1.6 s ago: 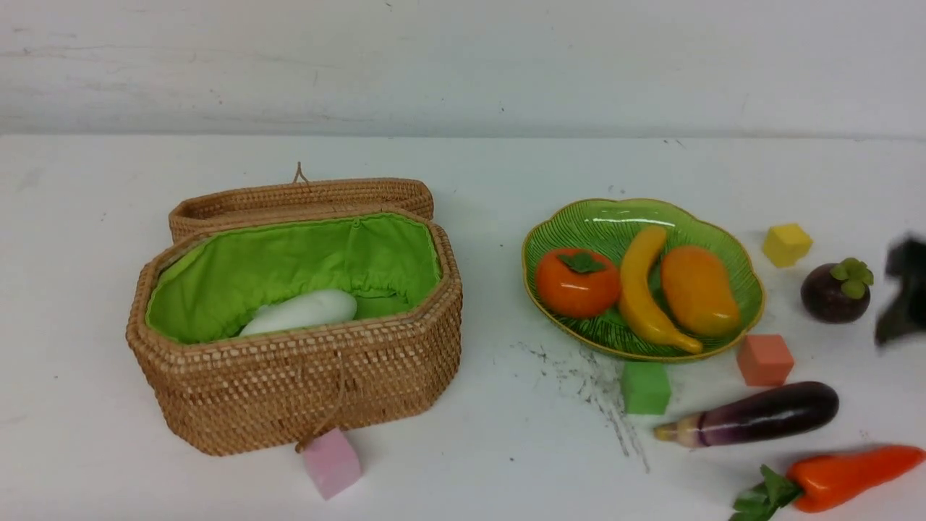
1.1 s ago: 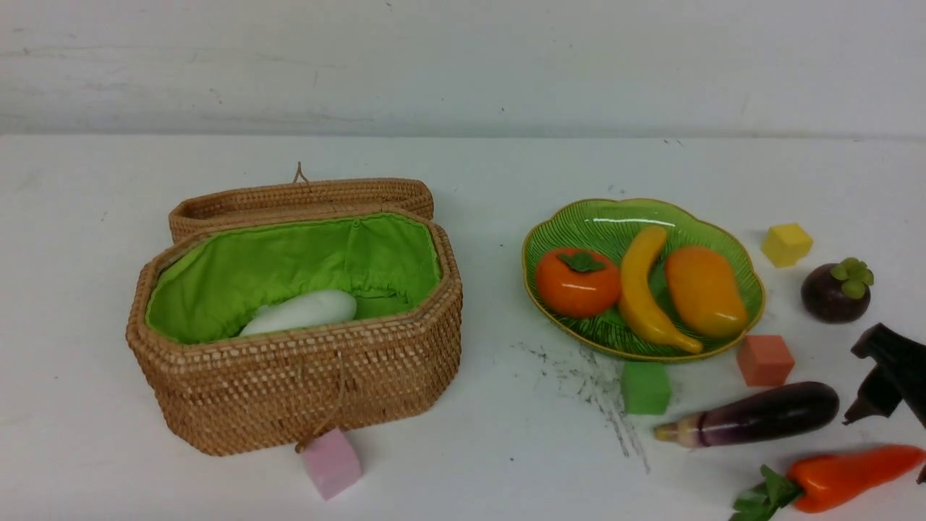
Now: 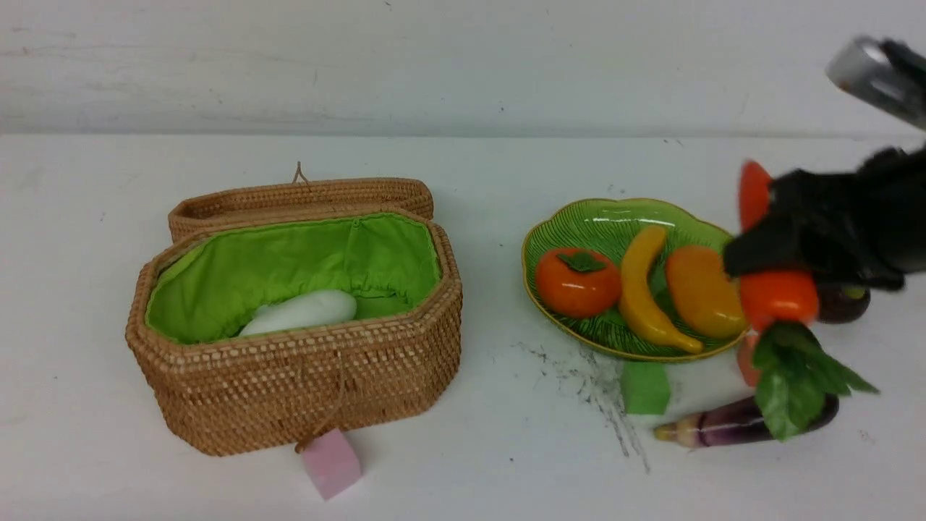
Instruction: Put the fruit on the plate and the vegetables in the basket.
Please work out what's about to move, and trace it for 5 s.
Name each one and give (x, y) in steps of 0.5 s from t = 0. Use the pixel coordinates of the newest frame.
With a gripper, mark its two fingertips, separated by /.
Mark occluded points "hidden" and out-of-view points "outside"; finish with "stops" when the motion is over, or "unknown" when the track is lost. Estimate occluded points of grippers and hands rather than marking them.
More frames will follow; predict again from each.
orange carrot with green leaves: (778, 295) (480, 261) (305, 258) (317, 301) (308, 301) stops
purple eggplant: (755, 415) (755, 415) (755, 415) (755, 415) (755, 415) (751, 412) (749, 410) (747, 401) (690, 287) (401, 166) (289, 217)
robot's right gripper: (739, 270)/(780, 284) (380, 213)/(416, 197) (274, 262)/(308, 228) (312, 238)/(362, 176) (722, 308)/(748, 254) (762, 466)/(736, 406) (752, 443)/(728, 383) (754, 465)/(736, 428) (687, 332)/(685, 289) (381, 195)/(392, 154) (282, 243)/(293, 205)

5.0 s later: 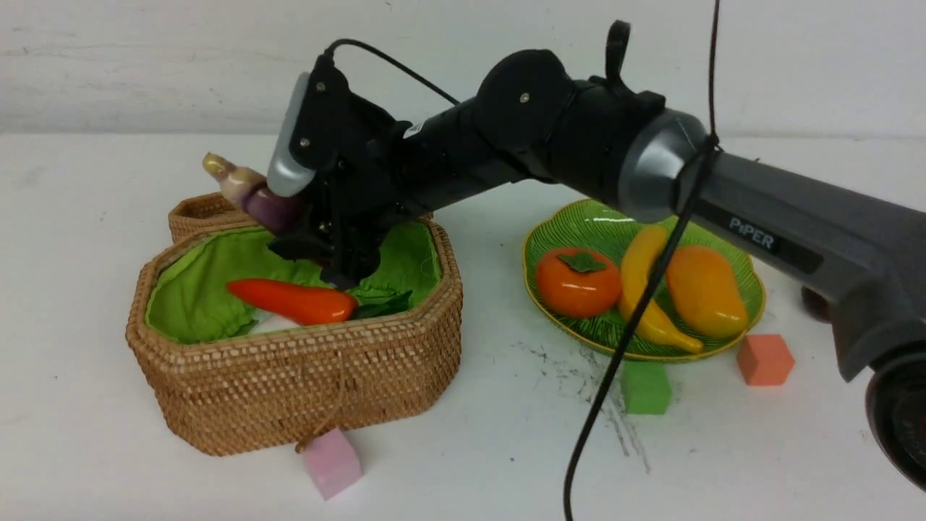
purple eggplant: (289, 217) (313, 245) (336, 273) (346, 284) stops
dark purple mangosteen: (836, 291) (836, 291) (836, 291) (836, 291) (834, 284) (714, 203) (616, 204) (584, 234) (596, 240) stops
robot's right gripper: (282, 243)/(293, 205) (309, 236)/(337, 168) (762, 128)/(822, 116) (813, 225)/(884, 240) (787, 304)/(845, 315) (692, 181)/(745, 182) (584, 218)/(634, 208) (642, 153)/(689, 144) outside outside outside

